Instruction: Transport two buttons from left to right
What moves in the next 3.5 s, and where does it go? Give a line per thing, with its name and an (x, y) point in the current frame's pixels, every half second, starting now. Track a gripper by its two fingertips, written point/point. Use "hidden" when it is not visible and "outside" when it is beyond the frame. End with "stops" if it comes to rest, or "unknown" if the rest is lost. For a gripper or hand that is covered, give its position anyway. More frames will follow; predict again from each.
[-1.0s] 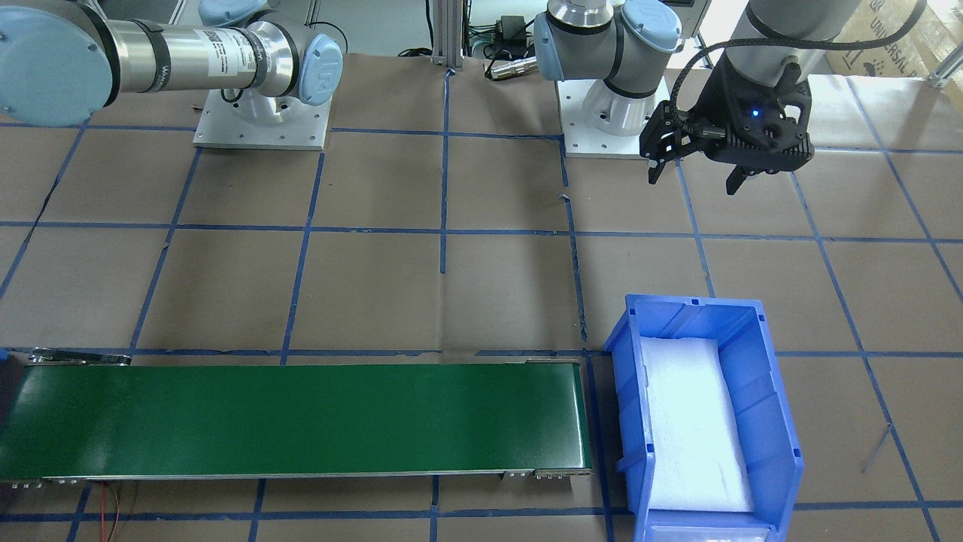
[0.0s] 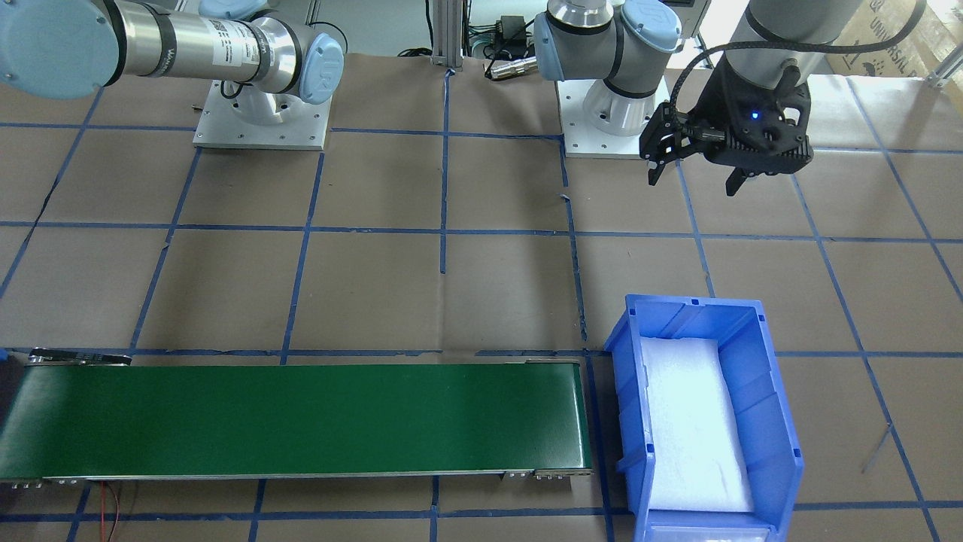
robot's right gripper: outside outside (19, 438)/outside (209, 296)/(119, 307) (258, 200)/(172, 206) (282, 188)/(199, 188) (295, 185)/(215, 185) (298, 187)/(219, 186)

